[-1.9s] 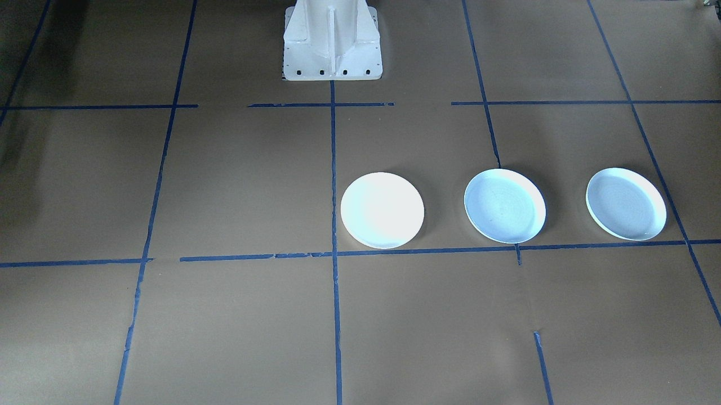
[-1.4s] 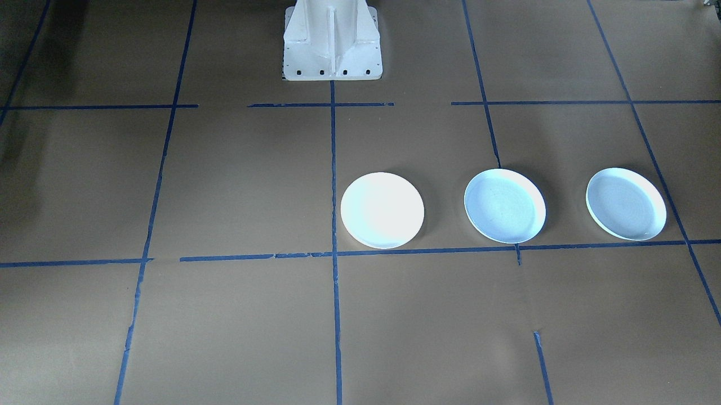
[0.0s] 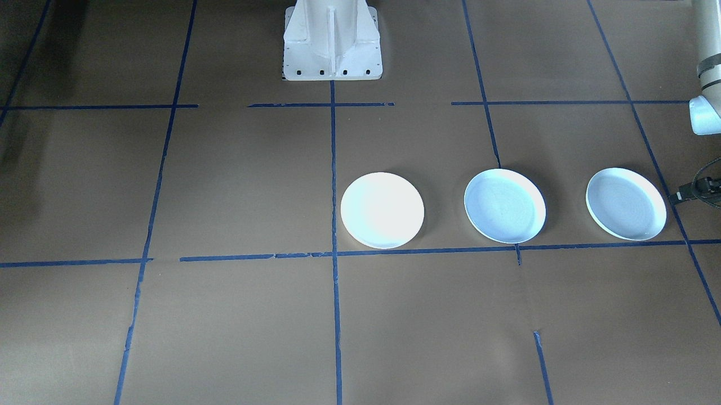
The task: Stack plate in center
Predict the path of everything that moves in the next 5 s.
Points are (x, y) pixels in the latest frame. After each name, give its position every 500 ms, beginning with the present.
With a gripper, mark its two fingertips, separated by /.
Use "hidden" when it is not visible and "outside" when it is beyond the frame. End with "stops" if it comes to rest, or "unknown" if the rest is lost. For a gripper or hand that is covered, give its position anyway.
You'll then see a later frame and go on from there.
light blue plate: (625, 204) (625, 204) (625, 204) (625, 204) (621, 199) (615, 194) (583, 195) (544, 198) (508, 201) stops
gripper: (671, 198)/(669, 201) (661, 198)/(659, 201) (651, 198)/(650, 201) (651, 198)/(650, 201) (650, 195)/(649, 199) (648, 192)/(648, 195) (617, 194)/(617, 197) (579, 197)/(579, 201) (542, 200)/(542, 204) (534, 201)/(533, 204) (525, 201)/(524, 205)

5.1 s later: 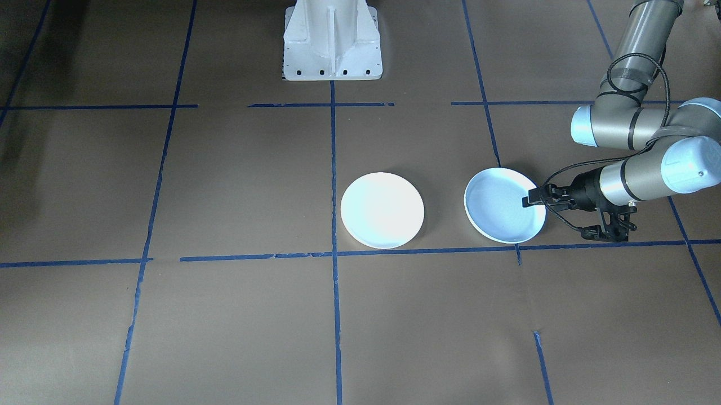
white plate: (382, 210) (382, 210) (382, 210) (382, 210) (382, 210) (381, 212) (379, 213) (398, 212) (441, 207) (485, 203) (505, 199)
gripper: (524, 201)/(523, 205) (475, 206)/(475, 210) (445, 206)/(445, 210) (426, 203)/(426, 207) (406, 201)/(407, 205) (407, 202)/(408, 206) (410, 204)/(410, 207) (431, 203)/(431, 206) (475, 198)/(476, 201) (520, 193)/(521, 196) (539, 190)/(540, 193)

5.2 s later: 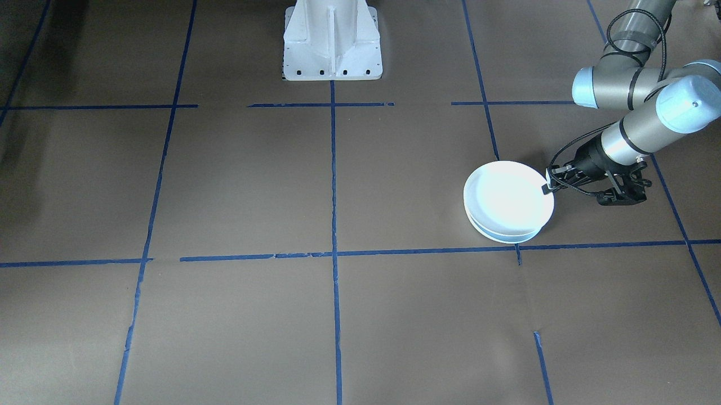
gripper: (543, 189)/(543, 192) (542, 190)/(542, 193) (541, 191)/(541, 194) (586, 189)/(585, 193) (641, 185)/(640, 190) (692, 182)/(691, 188) outside outside outside outside outside

